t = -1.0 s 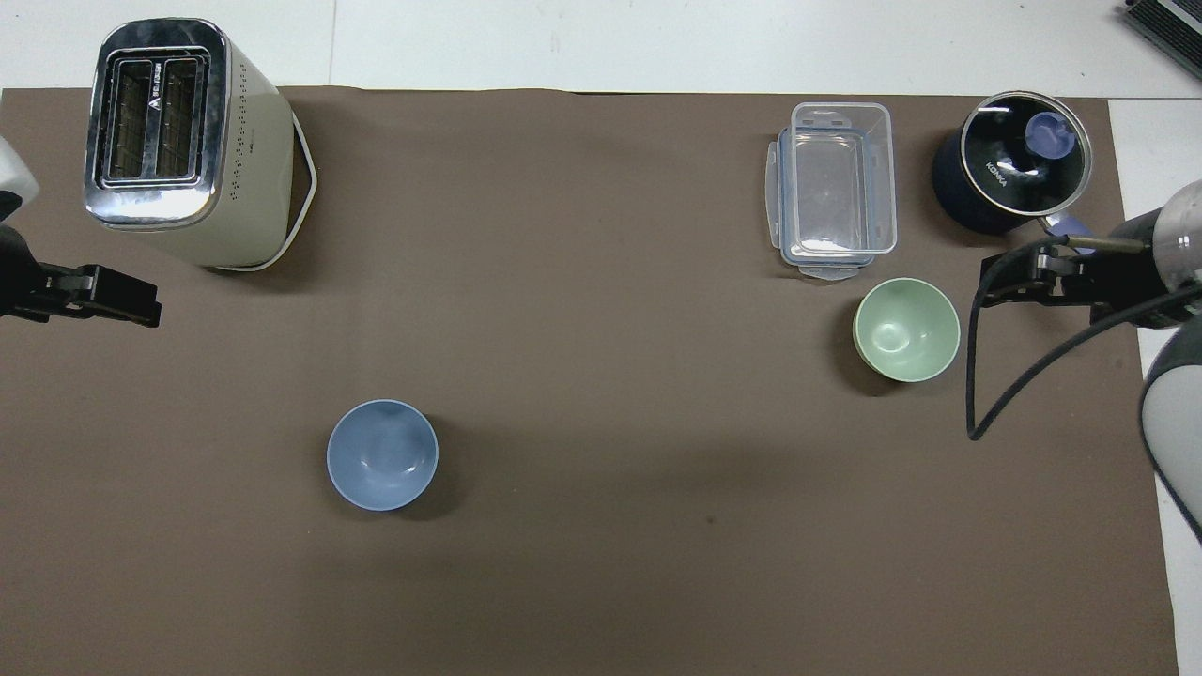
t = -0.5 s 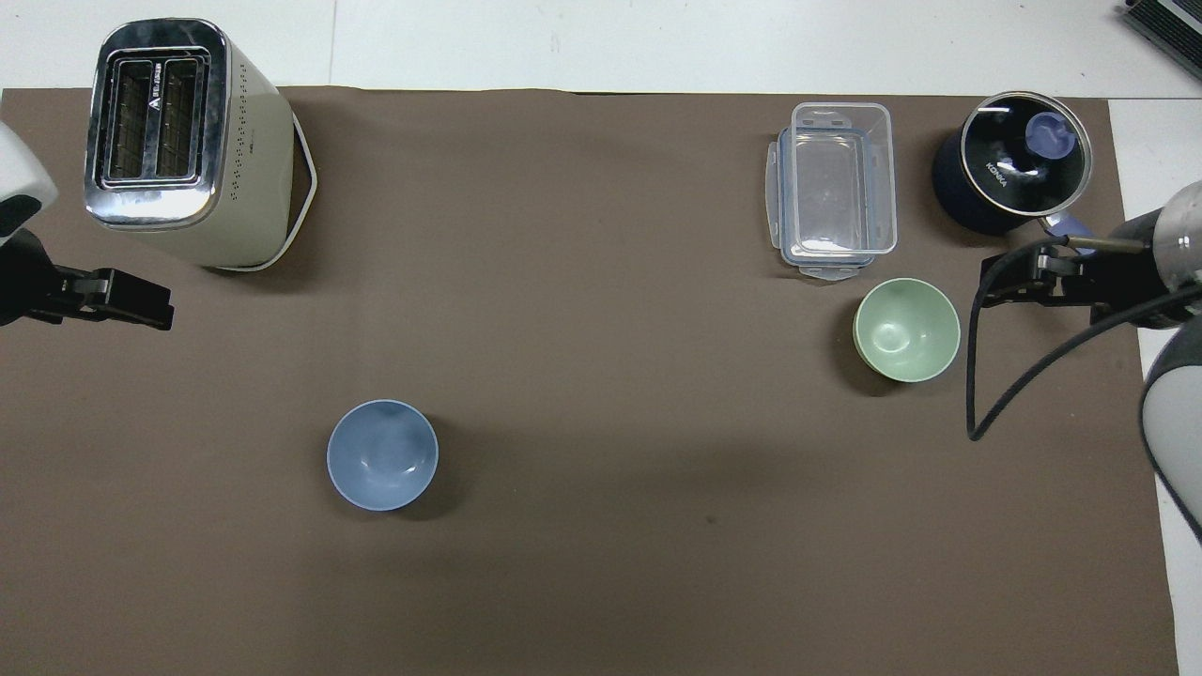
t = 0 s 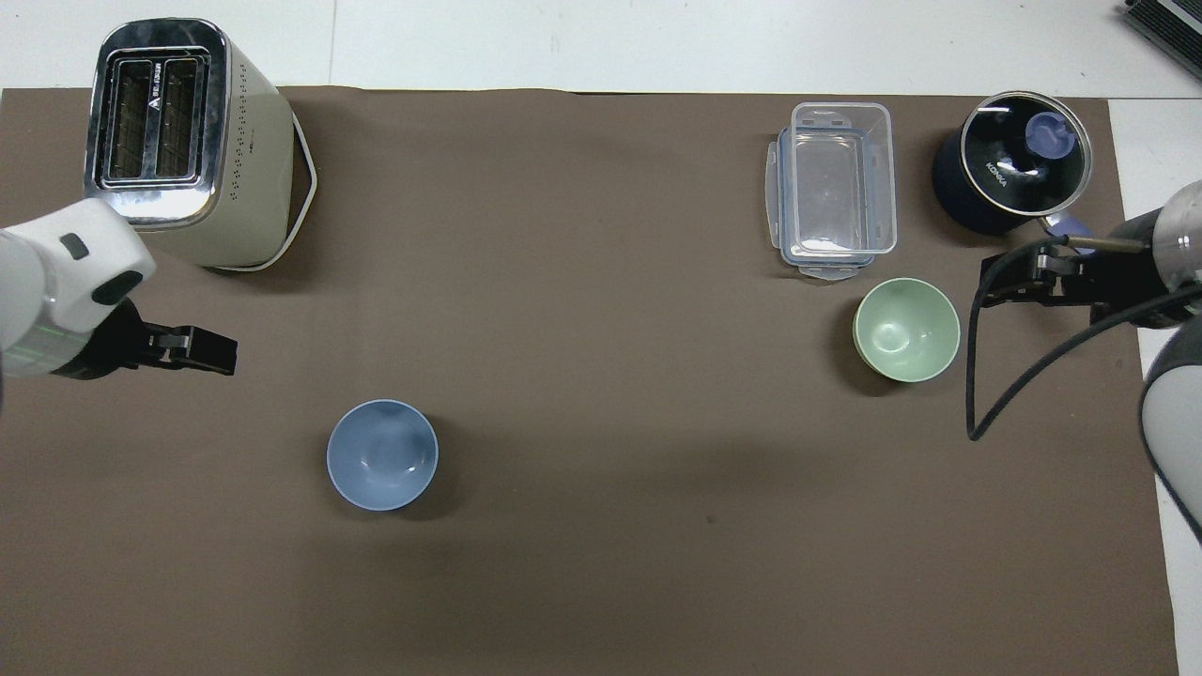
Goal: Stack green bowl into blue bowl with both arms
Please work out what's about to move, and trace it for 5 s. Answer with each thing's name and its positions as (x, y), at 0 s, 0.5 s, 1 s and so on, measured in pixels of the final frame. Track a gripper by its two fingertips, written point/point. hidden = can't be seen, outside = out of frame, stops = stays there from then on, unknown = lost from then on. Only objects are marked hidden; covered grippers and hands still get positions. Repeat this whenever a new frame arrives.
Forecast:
blue bowl: (383, 454) (383, 454) (388, 447) (431, 422) (538, 422) (608, 462) stops
robot's left gripper: (224, 360)/(133, 356) (337, 415)/(263, 405) (360, 440)/(321, 438) (372, 405)/(369, 405) (499, 418)/(496, 418) (571, 451)/(551, 448) (524, 381)/(455, 381) (361, 312)/(284, 314) (205, 301)/(112, 295) (174, 306)/(75, 299) (174, 306)/(75, 299)
robot's right gripper: (1097, 313)/(992, 296) (1097, 313)/(992, 296) (1097, 313)/(992, 296) (1097, 313)/(992, 296) (1097, 313)/(992, 296) (1097, 313)/(992, 296) (1093, 283)/(992, 273) (1073, 254)/(992, 250) (987, 314)/(920, 312) (977, 333)/(920, 333) (957, 321)/(951, 321)

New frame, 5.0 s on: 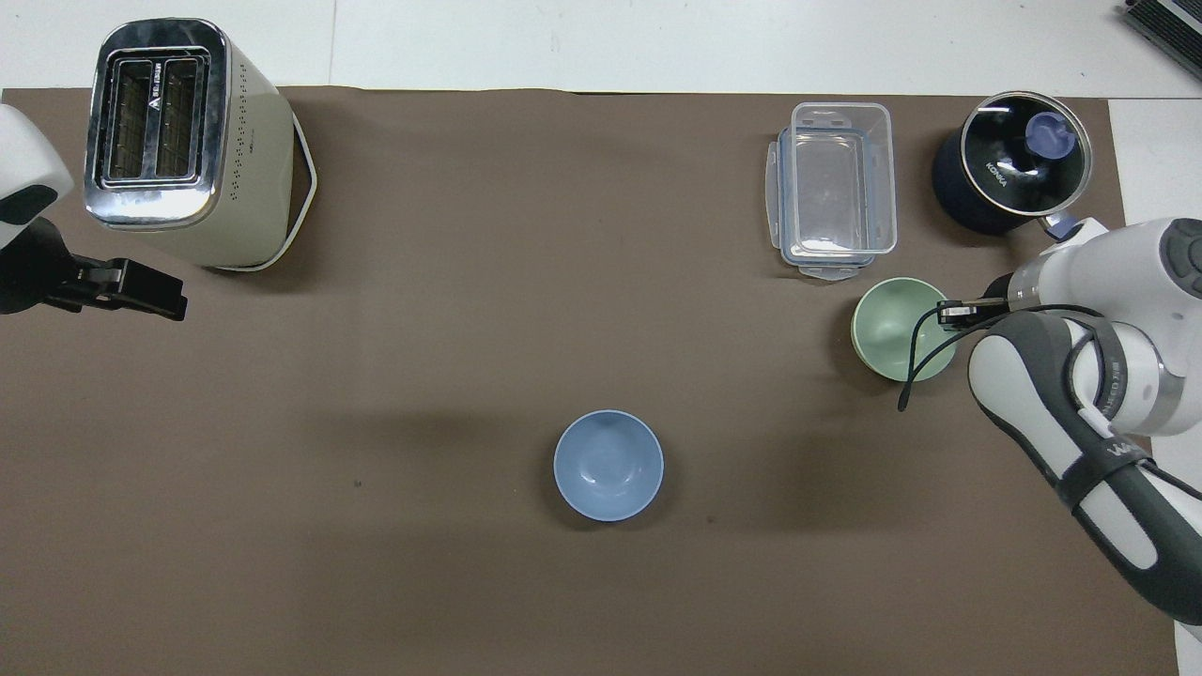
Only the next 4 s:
green bowl: (903, 329) (881, 334) (729, 387) (631, 436) (616, 463) stops
robot's right gripper: (958, 323)/(948, 323) (937, 329)/(934, 329) (786, 377)/(783, 378) (671, 433)/(668, 433) (677, 448)/(674, 448) (673, 453)/(666, 454) (697, 432)/(640, 438) (890, 329)/(805, 321) (1080, 303)/(974, 291)

